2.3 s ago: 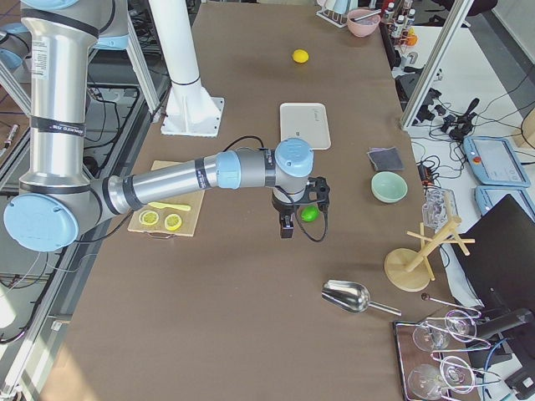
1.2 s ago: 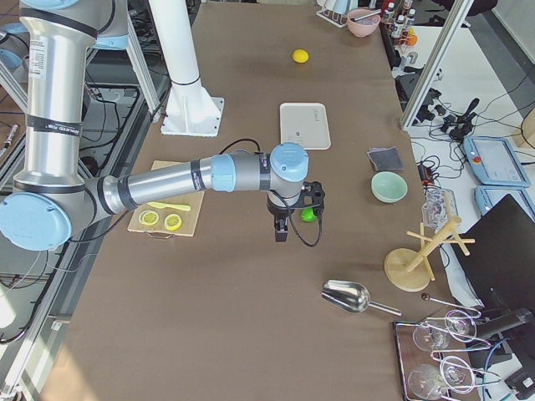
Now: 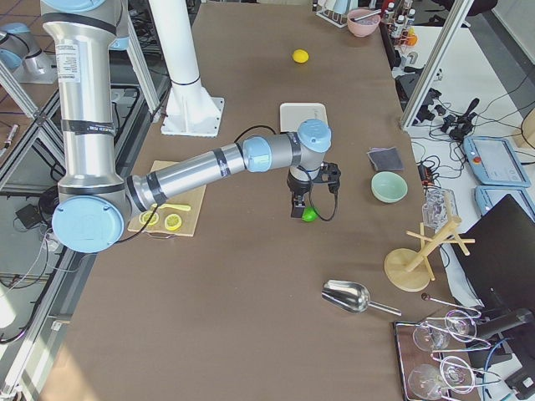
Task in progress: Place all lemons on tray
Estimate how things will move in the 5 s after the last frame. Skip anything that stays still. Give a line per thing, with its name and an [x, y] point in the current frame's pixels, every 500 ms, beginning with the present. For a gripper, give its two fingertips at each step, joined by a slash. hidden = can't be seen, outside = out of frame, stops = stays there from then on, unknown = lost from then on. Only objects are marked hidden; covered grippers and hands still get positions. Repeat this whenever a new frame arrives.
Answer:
yellow lemon: [300, 56] [300, 56] [300, 56] [300, 56] [300, 56] [301, 57] [304, 61] [307, 65] [301, 83] [297, 93] [296, 99]
left gripper: [296, 218]/[298, 212] [301, 210]/[305, 204] [303, 208]/[307, 202] [305, 210]/[308, 204] [305, 211]/[308, 205] [305, 211]/[308, 206] [305, 211]/[308, 205] [305, 211]/[308, 205] [309, 212]/[312, 206] [312, 214]/[315, 207] [315, 216]/[317, 209]
right gripper: [313, 11]/[315, 7] [310, 28]/[312, 24] [306, 41]/[308, 37] [300, 51]/[302, 47] [296, 57]/[300, 52] [293, 62]/[299, 55] [298, 67]/[303, 59] [302, 72]/[307, 63] [298, 89]/[301, 80] [300, 92]/[302, 83] [307, 84]/[308, 76]

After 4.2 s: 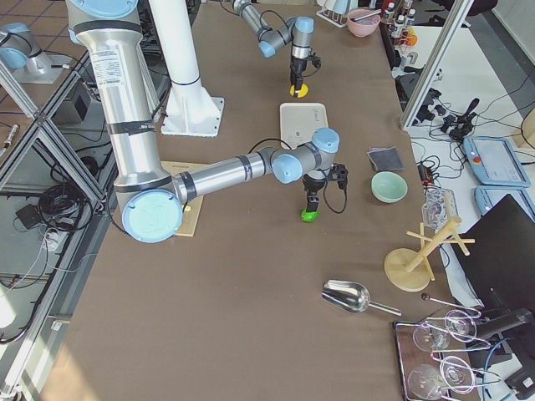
yellow lemon: [298, 90] [297, 96] [295, 101] [293, 106] [293, 106] [293, 106] [293, 106] [293, 106] [293, 106] [293, 106] hidden
green lime: [309, 214] [309, 214] [309, 214] [309, 214] [309, 214] [309, 214] [309, 213] [308, 212] [307, 207] [310, 171] [304, 156]
left gripper: [311, 212]/[313, 206] [313, 215]/[315, 208] [315, 217]/[317, 210] [318, 220]/[319, 211] [319, 220]/[318, 211] [320, 220]/[316, 211] [319, 219]/[314, 210] [317, 219]/[311, 209] [315, 212]/[311, 203] [316, 177]/[313, 168] [308, 161]/[307, 152]
right gripper: [296, 97]/[298, 88] [303, 89]/[304, 80] [310, 81]/[310, 73] [317, 73]/[316, 66] [316, 70]/[316, 64] stops

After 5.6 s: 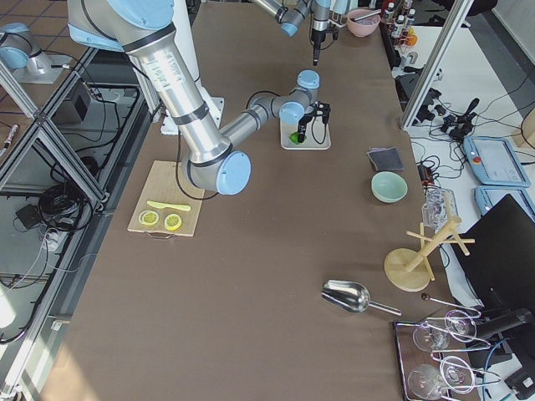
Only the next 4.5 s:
left gripper: [300, 143]/[301, 134] [312, 154]/[313, 146] [322, 167]/[324, 159] [320, 194]/[324, 188] [318, 217]/[323, 212] [314, 222]/[318, 218] [310, 226]/[315, 222] [311, 227]/[316, 223] [310, 230]/[314, 226] [309, 233]/[313, 228]
right gripper: [315, 66]/[316, 61] [320, 55]/[321, 50] [324, 44]/[325, 40] outside outside outside outside outside outside outside

